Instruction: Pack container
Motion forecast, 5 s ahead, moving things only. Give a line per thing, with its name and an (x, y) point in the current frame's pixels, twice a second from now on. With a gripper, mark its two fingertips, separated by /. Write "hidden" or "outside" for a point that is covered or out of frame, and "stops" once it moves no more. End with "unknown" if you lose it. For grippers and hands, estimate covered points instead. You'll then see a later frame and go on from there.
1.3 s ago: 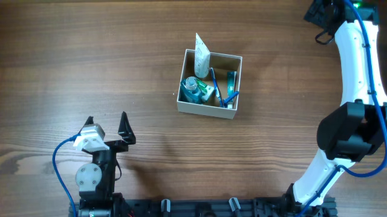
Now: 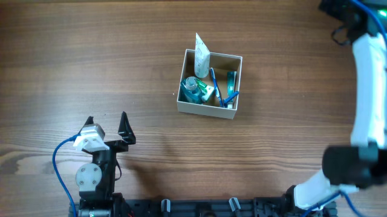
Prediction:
robot's right gripper: outside/(372, 10) (338, 11)/(376, 27) (334, 44)/(373, 56) (315, 86)/(352, 91) (308, 100)/(344, 104) (298, 103)/(331, 107) (290, 107)/(320, 113) stops

